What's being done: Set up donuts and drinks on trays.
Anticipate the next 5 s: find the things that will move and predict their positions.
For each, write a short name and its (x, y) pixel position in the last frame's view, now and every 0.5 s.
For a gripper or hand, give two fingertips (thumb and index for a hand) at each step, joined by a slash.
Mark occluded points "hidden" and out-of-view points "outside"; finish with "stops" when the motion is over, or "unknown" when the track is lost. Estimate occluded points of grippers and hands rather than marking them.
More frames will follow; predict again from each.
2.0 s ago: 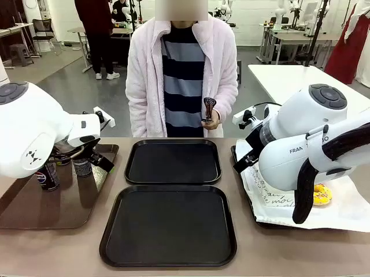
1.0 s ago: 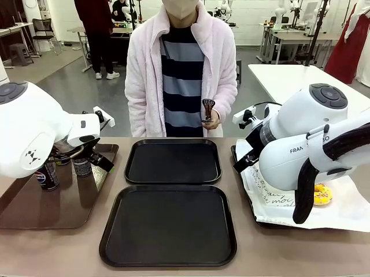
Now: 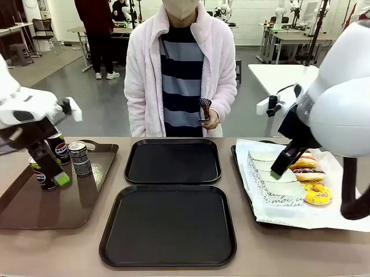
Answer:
chocolate glazed donut: (297, 157) (297, 157) (297, 157) (297, 157) (297, 157) (297, 157) (297, 157) (297, 157) (289, 140) (282, 123) (269, 110)
white paper holder with script: (266, 161) (266, 161) (266, 161) (266, 161) (266, 161) (266, 161) (266, 161) (266, 161) (266, 161) (266, 161) (259, 156)
metal serving tongs: (206, 111) (205, 112) (205, 112) (204, 112) (205, 113) (209, 114) (272, 114) (317, 123) (300, 120) (282, 117) (265, 115)
human hand on the right: (211, 118)/(202, 124) (210, 118)/(201, 125) (210, 118)/(201, 125) (210, 118)/(201, 125) (211, 119)/(202, 126) (217, 119)/(208, 126) (275, 108)/(280, 117) (308, 123)/(324, 128) (292, 119)/(304, 125) (275, 115)/(283, 122) (259, 113)/(262, 120)
robot's left gripper: (64, 180)/(53, 162) (62, 171)/(49, 159) (10, 122)/(15, 138) outside outside outside outside outside outside outside outside
robot's right gripper: (293, 156)/(274, 174) (293, 155)/(274, 169) (344, 148)/(349, 135) outside outside outside stops

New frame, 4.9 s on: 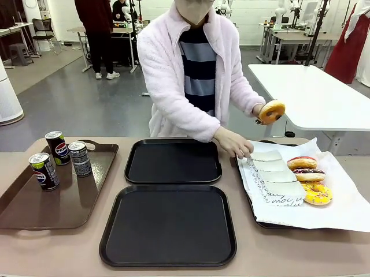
black and lime Pepsi can: (44, 172) (44, 172) (44, 172) (44, 172) (44, 172) (44, 172) (44, 172) (44, 172) (43, 172) (34, 168) (24, 162)
chocolate glazed donut: (272, 112) (257, 102) (200, 102) (168, 122) (166, 127) (185, 148) (197, 161) stops
white paper holder with script: (266, 160) (230, 139) (168, 132) (168, 132) (167, 133) (186, 154) (197, 166) stops
metal serving tongs: (267, 115) (257, 111) (216, 109) (196, 119) (200, 109) (217, 111) (222, 113) (210, 116) (202, 116) (207, 116) (258, 121)
human hand on the left: (247, 148)/(253, 153) (221, 132)/(223, 142) (157, 121)/(157, 132) (156, 119)/(157, 130) (156, 121)/(156, 131) (174, 144)/(175, 152) (175, 148)/(175, 154) (149, 125)/(149, 130) (140, 120)/(140, 124) (142, 120)/(143, 124) (150, 120)/(150, 123)
human hand on the right: (260, 113)/(264, 121) (258, 113)/(253, 119) (223, 109)/(224, 118) (205, 114)/(201, 121) (207, 111)/(205, 122) (217, 111)/(214, 122) (219, 113)/(215, 123) (211, 118)/(204, 127) (205, 119)/(198, 128) (211, 120)/(204, 128) (259, 120)/(261, 126)
robot's left gripper: outside outside (19, 128)/outside (41, 133)/(8, 136) (39, 135)/(5, 138) (47, 145)/(15, 146) (51, 155)/(19, 156) (54, 163)/(24, 165) (53, 169)/(30, 170) (46, 166)/(27, 167) (25, 148)/(2, 150)

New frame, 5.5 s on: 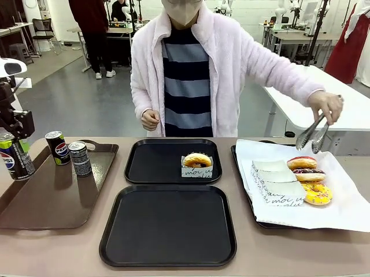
black and lime Pepsi can: (15, 157) (42, 143) (99, 135) (127, 131) (135, 141) (131, 145) (125, 147) (118, 149) (89, 173) (74, 184) (89, 169)
red glazed donut: (301, 164) (301, 164) (299, 130) (282, 112) (272, 107) (241, 111) (204, 117) (166, 123) (185, 178) (197, 219) (199, 231)
white paper holder with script: (271, 171) (271, 171) (271, 171) (271, 171) (256, 146) (228, 137) (199, 135) (169, 132) (188, 188) (199, 228) (199, 237)
metal serving tongs: (319, 126) (323, 137) (305, 120) (281, 111) (273, 111) (250, 111) (222, 112) (194, 113) (211, 110) (221, 109) (217, 110)
human hand on the left: (158, 119)/(158, 122) (156, 117)/(155, 121) (185, 122)/(191, 126) (239, 146)/(246, 154) (241, 136)/(245, 148) (215, 129)/(217, 141) (185, 125)/(188, 136) (156, 122)/(158, 132) (172, 172)/(174, 187) (180, 198)/(180, 215) (163, 150)/(161, 160)
human hand on the right: (317, 121)/(331, 123) (321, 130)/(331, 140) (302, 115)/(314, 122) (276, 109)/(283, 117) (268, 111)/(271, 120) (250, 112)/(251, 121) (228, 112)/(227, 120) (205, 111)/(203, 120) (216, 110)/(214, 119) (222, 109)/(220, 118) (220, 113)/(217, 122)
robot's left gripper: (25, 151)/(2, 152) (52, 139)/(31, 139) (110, 133)/(92, 131) (136, 129)/(120, 126) (144, 140)/(130, 135) (128, 165)/(115, 157) (116, 179)/(102, 168) (125, 150)/(112, 144) (114, 163)/(101, 155) (75, 191)/(67, 175) (92, 173)/(83, 162)

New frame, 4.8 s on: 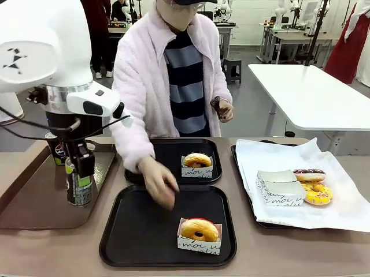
black and lime Pepsi can: (79, 181) (107, 154) (133, 142) (143, 148) (144, 153) stops
chocolate sprinkled donut: (309, 176) (309, 176) (309, 176) (309, 176) (309, 176) (309, 176) (307, 176) (295, 154) (281, 128) (266, 119) (259, 109)
white paper holder with script: (276, 182) (276, 182) (276, 182) (276, 182) (276, 182) (276, 182) (276, 182) (276, 182) (276, 182) (269, 175) (235, 142)
metal serving tongs: (220, 109) (212, 112) (208, 113) (221, 115) (249, 121) (319, 138) (329, 150) (308, 141) (279, 127) (262, 122) (260, 117)
human hand on the left: (177, 190)/(173, 205) (155, 122)/(154, 128) (154, 111)/(153, 115) (158, 112)/(157, 116) (164, 113)/(162, 117) (169, 112)/(166, 116) (169, 112)/(166, 116) (189, 116)/(191, 119) (215, 122)/(221, 124) (249, 160)/(255, 169) (222, 132)/(224, 143)
human hand on the right: (221, 110)/(220, 118) (216, 117)/(213, 125) (214, 118)/(209, 127) (226, 118)/(225, 127) (251, 118)/(260, 128) (314, 131)/(332, 137) (328, 140)/(341, 149) (305, 132)/(315, 141) (272, 121)/(279, 128) (257, 118)/(260, 126) (258, 119)/(255, 127)
robot's left gripper: (82, 185)/(74, 171) (115, 150)/(104, 143) (143, 140)/(130, 135) (151, 152)/(138, 147) (154, 153)/(136, 147) (156, 146)/(135, 139) (146, 153)/(123, 145) (132, 170)/(107, 159) (132, 171)/(107, 160) (105, 156)/(77, 150) (74, 145)/(45, 146)

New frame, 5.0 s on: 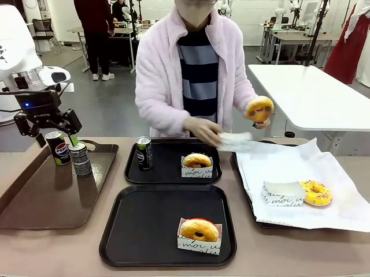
black and lime Pepsi can: (80, 159) (80, 159) (80, 159) (80, 159) (80, 159) (80, 159) (78, 156) (71, 153) (55, 148) (56, 151) (73, 143)
chocolate sprinkled donut: (259, 109) (222, 114) (186, 120) (179, 125) (182, 132) (196, 145) stops
white paper holder with script: (235, 142) (209, 138) (183, 134) (180, 134) (183, 138) (196, 149) stops
white paper holder with script: (283, 194) (283, 194) (283, 194) (283, 194) (283, 194) (283, 194) (283, 194) (283, 194) (283, 194) (282, 190) (249, 155)
metal serving tongs: (260, 117) (236, 116) (212, 115) (212, 111) (218, 108) (228, 113) (222, 115) (219, 116) (235, 117) (252, 118) (273, 134)
human hand on the left: (222, 132)/(224, 143) (197, 126)/(198, 137) (172, 121)/(172, 131) (168, 122)/(168, 132) (170, 126)/(170, 135) (176, 130)/(176, 136) (164, 123)/(164, 128) (162, 116)/(164, 120) (210, 126)/(216, 129) (267, 185)/(275, 196) (236, 153)/(241, 159)
human hand on the right: (258, 119)/(255, 127) (238, 115)/(236, 122) (218, 111)/(216, 118) (217, 111)/(215, 119) (221, 112)/(218, 121) (225, 113)/(223, 122) (221, 115)/(218, 125) (220, 118)/(216, 127) (232, 117)/(229, 126) (241, 115)/(245, 124) (259, 127)/(272, 134)
robot's left gripper: (74, 145)/(45, 146) (76, 146)/(46, 146) (85, 144)/(57, 145) (90, 144)/(63, 144) (93, 149)/(67, 150) (89, 157)/(73, 157) (86, 157)/(76, 157) (81, 150)/(64, 149) (62, 147)/(42, 145) (65, 150)/(46, 148) (73, 146)/(54, 143)

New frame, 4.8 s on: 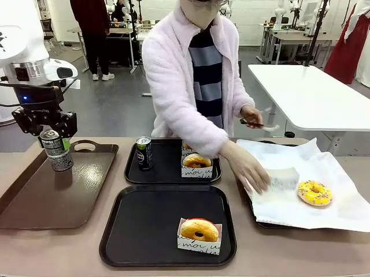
black and lime Pepsi can: (56, 149) (99, 133) (141, 127) (154, 134) (161, 139) (157, 164) (138, 184) (95, 189) (103, 180) (132, 172) (144, 180)
yellow sprinkled donut: (315, 193) (315, 193) (315, 196) (248, 134) (194, 102) (189, 117) (198, 174) (200, 194) stops
white paper holder with script: (279, 180) (204, 118) (186, 110) (186, 115) (185, 118) (190, 125) (200, 181) (202, 199) stops
metal serving tongs: (257, 121) (295, 154) (302, 164) (254, 122) (222, 99) (223, 94) (237, 94) (239, 95) (234, 99) (221, 101) (218, 102)
human hand on the left: (264, 177)/(271, 184) (194, 117)/(196, 123) (176, 111)/(177, 119) (173, 113)/(175, 121) (171, 114)/(173, 122) (177, 123)/(179, 132) (188, 168)/(187, 184) (186, 180)/(184, 195) (166, 127)/(170, 128) outside outside
human hand on the right: (246, 117)/(257, 127) (279, 141)/(296, 144) (287, 153)/(299, 160) (259, 120)/(263, 128) (234, 98)/(233, 106) (235, 98)/(232, 108) (237, 101)/(235, 109) (237, 102)/(233, 110) (230, 108)/(224, 115) (217, 110)/(211, 117) (214, 110)/(207, 118)
robot's left gripper: (66, 148)/(46, 146) (105, 136)/(88, 129) (147, 131)/(133, 120) (166, 144)/(155, 134) (167, 141)/(156, 131) (163, 167)/(152, 156) (149, 188)/(139, 178) (92, 193)/(84, 179) (106, 187)/(97, 173) (137, 174)/(129, 162) (150, 184)/(142, 173)

